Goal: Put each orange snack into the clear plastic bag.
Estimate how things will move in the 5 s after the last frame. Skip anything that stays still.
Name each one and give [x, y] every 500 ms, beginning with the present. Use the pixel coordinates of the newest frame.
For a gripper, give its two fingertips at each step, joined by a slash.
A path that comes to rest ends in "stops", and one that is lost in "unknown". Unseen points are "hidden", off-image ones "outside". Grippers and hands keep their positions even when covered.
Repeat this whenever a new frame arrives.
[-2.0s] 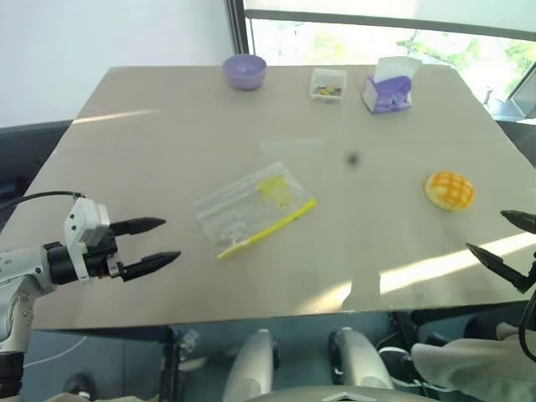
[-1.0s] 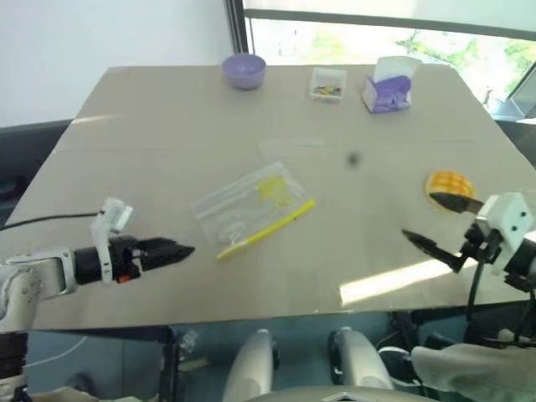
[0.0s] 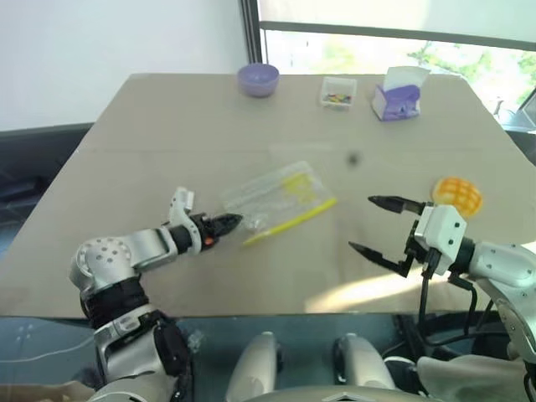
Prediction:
clear plastic zip bag with yellow seal: [276, 202] [292, 189] [297, 173] [298, 169] [295, 165] [295, 163] [299, 162] [302, 159] stops
round orange bun: [457, 197] [453, 195] [451, 192] [450, 192] [446, 189] [447, 189] [446, 188] stops
left gripper: [240, 217]/[243, 218] [255, 202]/[257, 203] [268, 168]/[270, 170] [270, 162]/[271, 163] [252, 159]/[254, 161] [268, 160]/[281, 184] [277, 168]/[291, 190] [276, 170]/[280, 176] [281, 165]/[282, 167] [284, 164]/[285, 166] [286, 165]/[287, 167]
right gripper: [368, 198]/[348, 243] [364, 195]/[343, 234] [348, 177]/[331, 209] [335, 168]/[325, 196] [334, 171]/[332, 175] [332, 156]/[331, 159] [330, 154]/[328, 157] [342, 155]/[335, 164] [340, 158]/[330, 164] [326, 161]/[316, 165] [317, 160]/[311, 163]

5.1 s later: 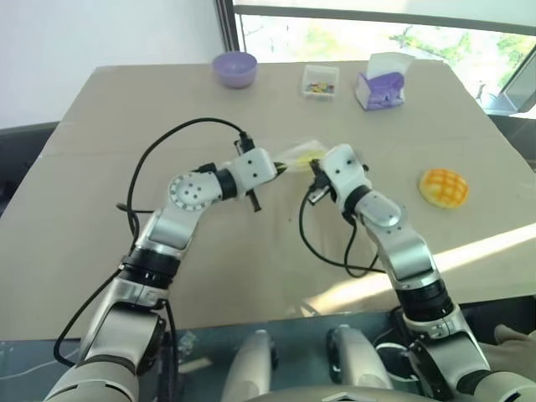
clear plastic zip bag with yellow seal: [303, 157] [300, 159] [286, 159] [304, 161] [313, 163] [311, 167] [308, 169] [301, 173] [312, 167] [318, 165] [321, 165]
round orange bun: [443, 188] [443, 188] [443, 188] [443, 188] [443, 188] [443, 188] [443, 188] [443, 188] [446, 188] [446, 189] [433, 182]
left gripper: [286, 165]/[287, 168] [291, 167]/[292, 169] [293, 165]/[294, 168] [294, 168]/[295, 171] [292, 168]/[294, 172] [288, 169]/[289, 173] [286, 176]/[286, 179] [281, 178]/[281, 182] [286, 173]/[286, 177] [291, 163]/[292, 167] [291, 161]/[292, 164]
right gripper: [317, 159]/[311, 162] [311, 162]/[307, 164] [303, 178]/[301, 181] [313, 162]/[311, 164] [325, 162]/[322, 164] [332, 173]/[330, 175] [319, 177]/[317, 179] [327, 161]/[311, 192] [368, 141]/[340, 176] [463, 183]/[427, 199] [442, 182]/[425, 193]

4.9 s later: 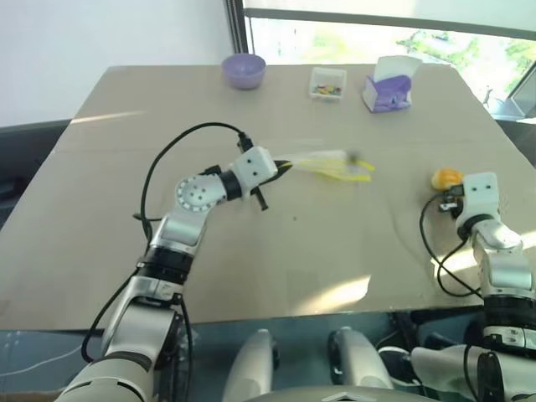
clear plastic zip bag with yellow seal: [321, 165] [322, 165] [319, 165] [314, 173] [305, 178] [307, 177] [312, 173] [319, 168] [319, 168] [319, 167] [329, 163]
round orange bun: [451, 184] [363, 173] [343, 171] [345, 183] [332, 188] [326, 181] [323, 175] [321, 169] [323, 170] [325, 170] [347, 169]
left gripper: [291, 162]/[292, 165] [291, 158]/[293, 162] [299, 161]/[301, 165] [305, 173]/[306, 177] [303, 186]/[303, 190] [302, 183]/[302, 187] [297, 171]/[299, 175] [288, 152]/[291, 156] [289, 152]/[292, 156] [290, 152]/[293, 156] [290, 141]/[294, 145]
right gripper: [459, 184]/[441, 194] [374, 175]/[361, 188] [358, 173]/[343, 184] [360, 182]/[346, 193] [346, 188]/[332, 198] [341, 181]/[324, 190] [347, 168]/[322, 184] [363, 162]/[343, 198] [357, 171]/[347, 189] [353, 176]/[352, 181] [389, 142]/[389, 148]

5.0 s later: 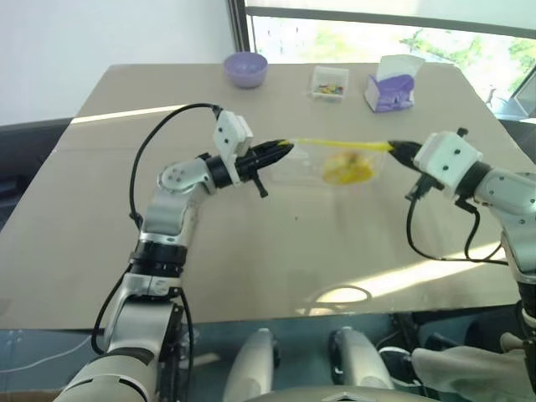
clear plastic zip bag with yellow seal: [329, 163] [347, 137] [333, 187] [331, 186] [330, 185] [330, 184] [330, 184] [330, 184] [331, 185] stops
round orange bun: [347, 169] [354, 142] [346, 184] [346, 185] stops
left gripper: [290, 141]/[294, 145] [308, 113]/[312, 118] [306, 189]/[307, 193] [307, 188]/[308, 192] [307, 186]/[309, 190] [307, 185]/[309, 189] [307, 185]/[309, 189] [307, 184]/[309, 188] [310, 185]/[312, 189] [314, 189]/[314, 193] [312, 192]/[312, 196]
right gripper: [389, 142]/[389, 148] [404, 131]/[403, 137] [382, 199]/[373, 217] [344, 172]/[331, 206] [316, 182]/[309, 201] [312, 180]/[307, 196] [312, 178]/[307, 193] [310, 183]/[309, 188] [315, 186]/[315, 190] [333, 191]/[332, 196] [363, 193]/[362, 198]

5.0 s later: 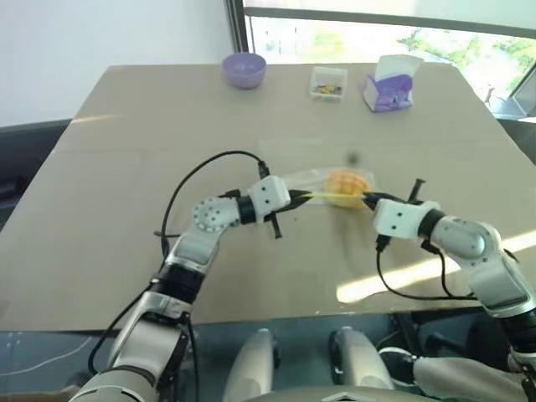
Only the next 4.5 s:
clear plastic zip bag with yellow seal: [332, 188] [329, 185] [322, 182] [317, 177] [320, 178] [319, 182] [318, 188] [321, 192] [324, 196] [325, 198]
round orange bun: [348, 188] [341, 185] [327, 182] [320, 185] [321, 185] [327, 192] [335, 203] [336, 197] [338, 192] [339, 190]
left gripper: [312, 192]/[312, 196] [302, 187]/[304, 191] [286, 164]/[289, 168] [282, 151]/[286, 156] [288, 148]/[292, 153] [284, 149]/[288, 154] [279, 149]/[283, 155] [275, 171]/[282, 187] [272, 193]/[282, 218] [258, 204]/[271, 240]
right gripper: [363, 193]/[362, 198] [393, 191]/[392, 196] [415, 168]/[414, 172] [397, 174]/[395, 178] [369, 178]/[355, 205] [375, 175]/[366, 193] [383, 170]/[381, 178] [390, 184]/[382, 201] [398, 197]/[383, 224] [415, 202]/[391, 237]

